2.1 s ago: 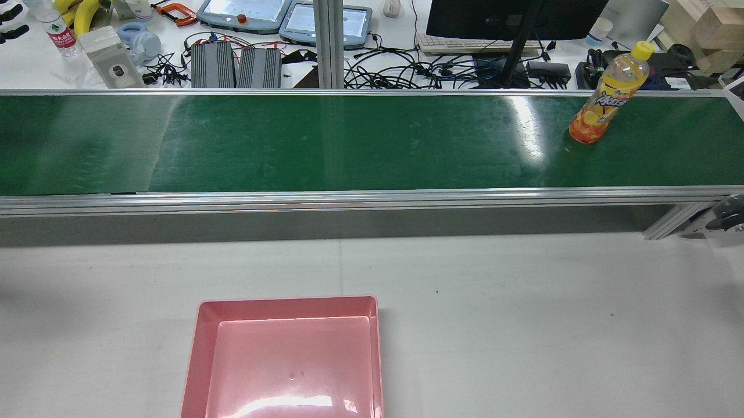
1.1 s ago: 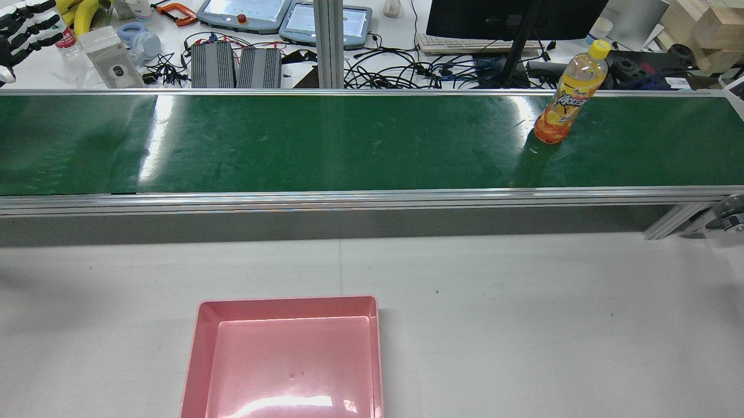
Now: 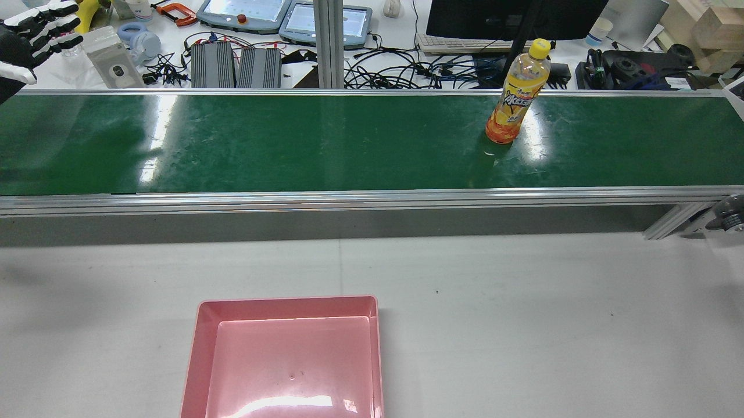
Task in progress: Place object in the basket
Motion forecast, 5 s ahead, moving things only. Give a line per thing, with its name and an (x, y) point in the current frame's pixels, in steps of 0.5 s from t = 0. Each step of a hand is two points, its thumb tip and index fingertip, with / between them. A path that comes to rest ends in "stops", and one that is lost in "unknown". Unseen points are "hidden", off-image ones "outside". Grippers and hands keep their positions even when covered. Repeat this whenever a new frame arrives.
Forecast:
orange drink bottle with yellow cap: (518, 94) (490, 93) (463, 93) (452, 93) (423, 93) (396, 93) (373, 93) (347, 92) (324, 92) (305, 92) (273, 92)
black and white five-fingered robot hand: (36, 81)/(79, 7) (34, 84)/(76, 10) (31, 87)/(73, 13) (32, 87)/(73, 13) (33, 86)/(74, 12) (37, 85)/(77, 11) (71, 89)/(111, 16) (139, 102)/(180, 32) (192, 113)/(234, 45) stops

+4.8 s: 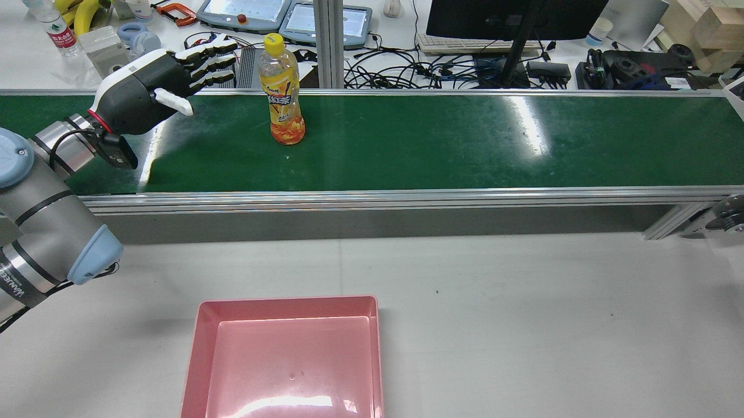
orange drink bottle with yellow cap: (281, 92) (254, 92) (227, 91) (213, 91) (210, 93) (272, 108) (306, 155) (326, 219) (345, 283) (332, 295) (363, 323)
black and white five-fingered robot hand: (192, 114)/(236, 43) (194, 114)/(238, 43) (198, 114)/(243, 44) (200, 113)/(245, 47) (234, 103)/(255, 64) (295, 115)/(309, 82) (328, 166)/(341, 132) (347, 235)/(363, 199) (366, 304)/(385, 265) (349, 317)/(372, 271) (314, 354)/(409, 247)

